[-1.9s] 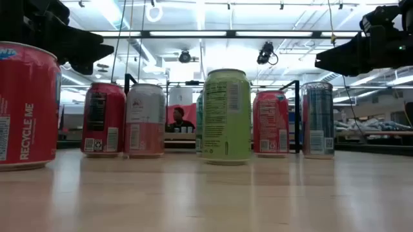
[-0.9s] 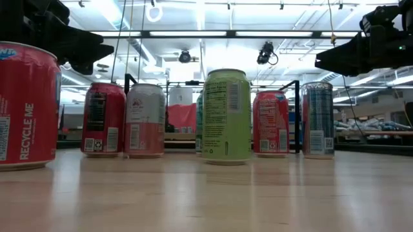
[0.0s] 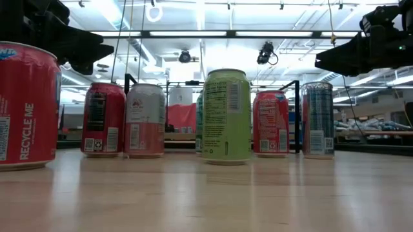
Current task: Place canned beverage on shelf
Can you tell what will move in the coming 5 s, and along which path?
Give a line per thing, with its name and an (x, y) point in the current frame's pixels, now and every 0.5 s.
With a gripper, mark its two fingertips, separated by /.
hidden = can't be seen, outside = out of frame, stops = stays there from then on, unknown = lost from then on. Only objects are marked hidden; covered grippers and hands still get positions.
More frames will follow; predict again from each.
robot's left gripper: (113, 49)/(101, 39) (113, 48)/(101, 37) (114, 36)/(104, 18) (112, 20)/(101, 2) outside (116, 0)/outside outside outside outside outside outside
robot's right gripper: (315, 58)/(313, 66) (315, 58)/(313, 66) (315, 58)/(313, 65) (315, 40)/(314, 55) (317, 29)/(315, 52) (314, 36)/(316, 57) (306, 41)/(301, 59) (276, 62)/(273, 69) (263, 63)/(254, 68) (272, 88)/(257, 90) (279, 123)/(263, 122)

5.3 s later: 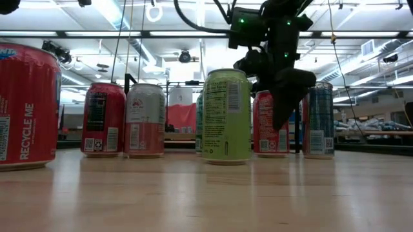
red Fanta can: (271, 124) (261, 102) (249, 91) hidden (241, 110) stops
robot's right gripper: (276, 130)/(262, 128) (270, 107)/(257, 108) (249, 94)/(241, 95) (240, 101)/(235, 101) (241, 115)/(237, 115) (244, 115)/(240, 116) (245, 116)/(241, 115) (250, 117)/(244, 113) (255, 109)/(249, 105) (249, 94)/(246, 90) (230, 97)/(229, 97)

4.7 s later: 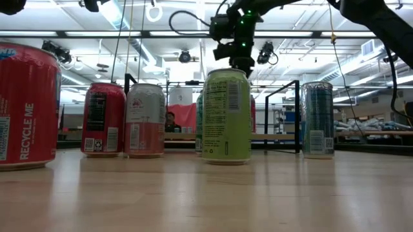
robot's left gripper: outside outside outside outside outside outside outside outside outside (135, 0)/outside outside
robot's right gripper: (236, 92)/(234, 90) (235, 104)/(233, 103) (237, 106)/(235, 103) (245, 107)/(240, 103) (248, 107)/(243, 104) (247, 107)/(242, 103) (248, 107)/(243, 102) (240, 96)/(236, 92) (219, 62)/(218, 63) (210, 57)/(206, 59) (219, 55)/(214, 57)

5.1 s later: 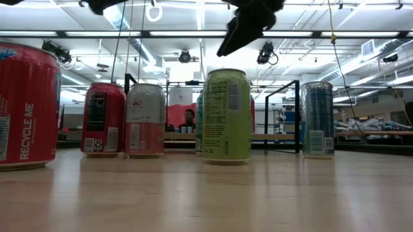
robot's left gripper: outside (151, 3)/outside (136, 9)/outside (97, 33)/(92, 9) (27, 18)/outside outside outside (21, 38)/outside (38, 68)/(2, 56) (47, 93)/(9, 89) (46, 103)/(0, 103)
robot's right gripper: (223, 54)/(218, 56) (247, 63)/(243, 65) (263, 66)/(255, 68) (272, 75)/(263, 72) (270, 74)/(261, 69) stops

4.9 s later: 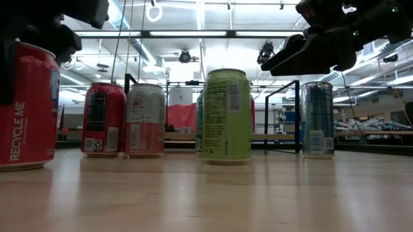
red Fanta can: (20, 106) (34, 99) (102, 66) (171, 33) (201, 34) (218, 43) (228, 57) (235, 71) (237, 80) (240, 85) (245, 87)
robot's left gripper: (46, 103)/(1, 103) (56, 103)/(24, 103) (115, 80)/(113, 61) (179, 30)/(187, 8) (204, 37)/(213, 22) (214, 47)/(224, 34) (229, 61)/(240, 51) (235, 70)/(246, 65) (235, 83)/(247, 81) (235, 85)/(248, 81) (243, 82)/(256, 79)
robot's right gripper: (270, 74)/(261, 70) (270, 74)/(261, 70) (285, 77)/(276, 72) (290, 79)/(281, 76) (294, 83)/(287, 79) (303, 60)/(293, 63) (306, 52)/(297, 60) (304, 53)/(298, 61) (302, 44)/(296, 53) (300, 39)/(295, 48) (300, 39)/(295, 48)

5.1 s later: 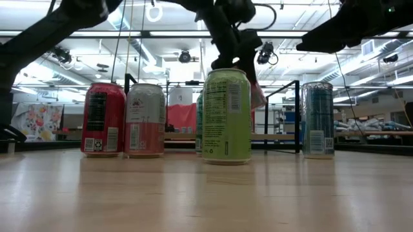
red Fanta can: (246, 88) (238, 105) (239, 107) (240, 108) (240, 108) (240, 108) (241, 108) (241, 108) (241, 108) (247, 109) (253, 110)
robot's left gripper: (242, 87)/(255, 83) (236, 102)/(246, 100) (240, 108)/(249, 107) (239, 109)/(249, 108) (239, 109)/(249, 108) (238, 113)/(247, 113) (236, 109)/(244, 110) (226, 105)/(232, 107) (226, 106)/(230, 107) (236, 105)/(241, 106) (242, 102)/(249, 102)

